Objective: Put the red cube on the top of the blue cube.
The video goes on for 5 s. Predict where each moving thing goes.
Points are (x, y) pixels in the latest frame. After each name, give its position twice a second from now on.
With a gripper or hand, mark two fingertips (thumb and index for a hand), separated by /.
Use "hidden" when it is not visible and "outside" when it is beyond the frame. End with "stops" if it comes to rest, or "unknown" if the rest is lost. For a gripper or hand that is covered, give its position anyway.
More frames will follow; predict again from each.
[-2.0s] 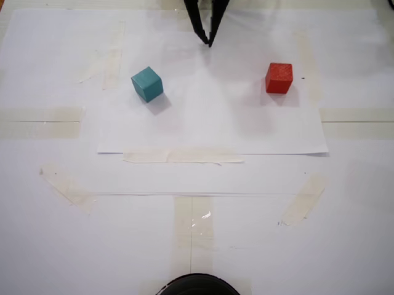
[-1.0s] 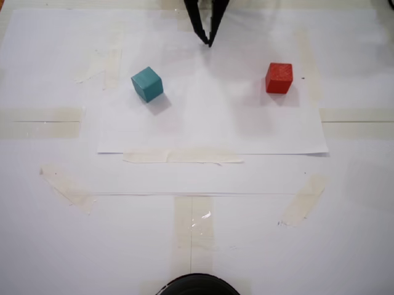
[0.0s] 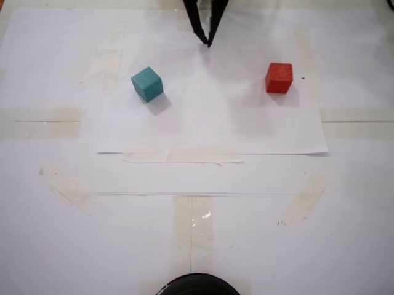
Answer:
black robot gripper: (206, 44)/(209, 47) (204, 39)/(207, 42) (204, 14)/(207, 18) outside (250, 11)/(254, 15) (278, 10)/(282, 14) (289, 22)/(293, 25) (287, 41)/(299, 40) (268, 63)/(304, 59) (255, 73)/(295, 69) (255, 81)/(295, 78)

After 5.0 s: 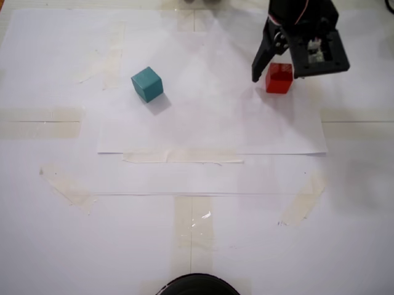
red cube: (279, 78) (279, 78) (279, 78) (274, 79) (275, 70) (261, 44) (240, 21) (197, 16) (171, 21) (154, 35) (144, 46)
black robot gripper: (255, 81)/(295, 78) (254, 84)/(294, 80) (254, 85)/(292, 82) (259, 87)/(286, 85) (260, 80)/(288, 77) (246, 54)/(274, 51) (224, 32)/(254, 28) (181, 27)/(211, 23) (157, 32)/(186, 27) (140, 47)/(169, 40) (131, 59)/(160, 48)

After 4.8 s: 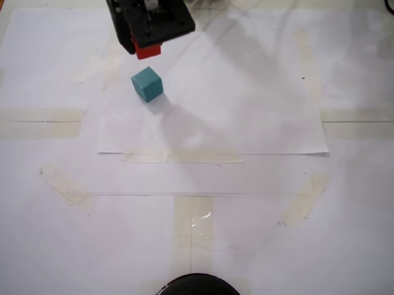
red cube: (146, 41) (142, 53) (141, 61) (142, 64) (145, 68) stops
black robot gripper: (132, 53)/(161, 44) (129, 68)/(157, 55) (129, 76)/(156, 61) (130, 78)/(156, 63) (134, 82)/(160, 66) (133, 83)/(161, 67) (126, 86)/(162, 68) (115, 86)/(165, 67) (108, 72)/(168, 60) outside outside

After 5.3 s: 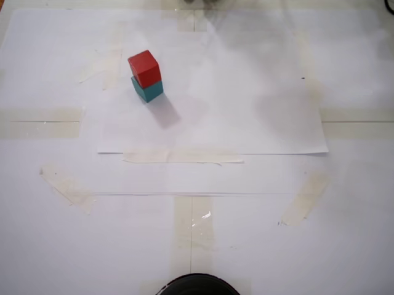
black robot gripper: outside outside (201, 23)/(204, 26) (200, 38)/(203, 42) (201, 45)/(204, 49) (201, 45)/(204, 49) (203, 44)/(206, 48) stops

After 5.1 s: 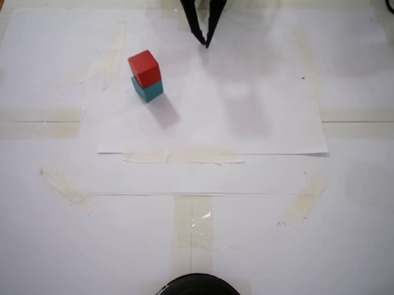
red cube: (145, 69) (148, 81) (155, 104) (156, 99) (157, 94) (158, 91) stops
blue cube: (147, 84) (146, 84) (144, 84) (196, 78) (248, 72) (279, 69) stops
black robot gripper: (204, 44)/(207, 48) (204, 44)/(207, 48) (204, 44)/(207, 48) (204, 44)/(207, 48) (204, 44)/(207, 48) (204, 44)/(207, 48) (202, 44)/(205, 48) (199, 39)/(202, 43) (191, 30)/(194, 34) (165, 48)/(169, 51) (147, 72)/(162, 71)
human hand: outside outside (159, 89)/(154, 117) (204, 60)/(198, 89) (249, 31)/(242, 62) (276, 14)/(268, 45) outside outside outside outside outside

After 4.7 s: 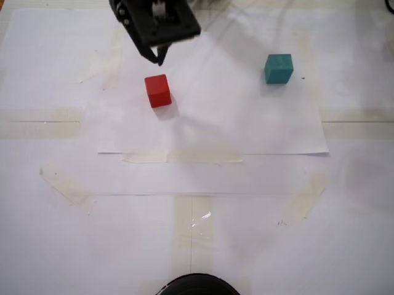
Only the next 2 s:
black robot gripper: (155, 63)/(160, 65) (141, 77)/(163, 74) (134, 82)/(174, 75) (135, 91)/(176, 84) (137, 98)/(177, 90)

